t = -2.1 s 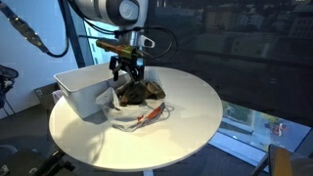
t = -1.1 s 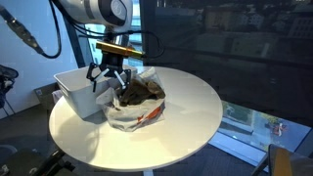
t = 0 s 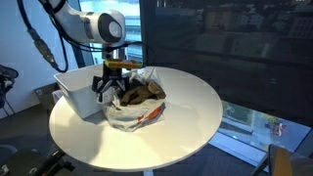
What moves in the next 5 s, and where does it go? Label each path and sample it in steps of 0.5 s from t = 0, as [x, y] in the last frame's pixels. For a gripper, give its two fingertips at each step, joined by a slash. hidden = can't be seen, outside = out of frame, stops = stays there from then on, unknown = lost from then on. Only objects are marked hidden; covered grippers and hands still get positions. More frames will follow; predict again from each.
white plastic bag with red logo: [133, 104] [133, 104] [134, 104] [130, 102] [121, 99] [114, 97] stops
brown plush toy: [141, 93] [142, 94] [143, 95] [140, 93] [134, 88] [131, 87] [131, 91] stops
gripper: [122, 100]/[102, 102] [117, 107]/[104, 107] [111, 101]/[109, 100] [108, 96]/[106, 95] [92, 70]/[89, 68] [80, 48]/[77, 46] [102, 65]/[92, 62] [127, 64]/[109, 65] [150, 58]/[134, 64] [161, 69]/[144, 75] [162, 77]/[147, 83]

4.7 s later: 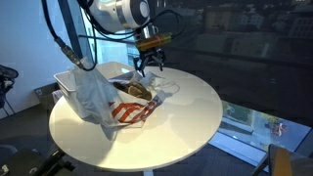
white plastic bag with red logo: [113, 99] [113, 99] [113, 99] [113, 99] [113, 99] [113, 99] [114, 99] [115, 97] [119, 93] stops
brown plush toy: [133, 92] [133, 92] [134, 92] [134, 92] [134, 92] [134, 93] [134, 92] [132, 89] [129, 85] stops
gripper: [161, 71]/[145, 77] [162, 78]/[148, 85] [165, 77]/[160, 81] [165, 85]/[162, 88] [163, 84]/[151, 91] [163, 85]/[150, 93] [159, 84]/[154, 87] [153, 65]/[152, 66] [142, 38]/[141, 40] [154, 42]/[150, 46] [151, 56]/[135, 66]

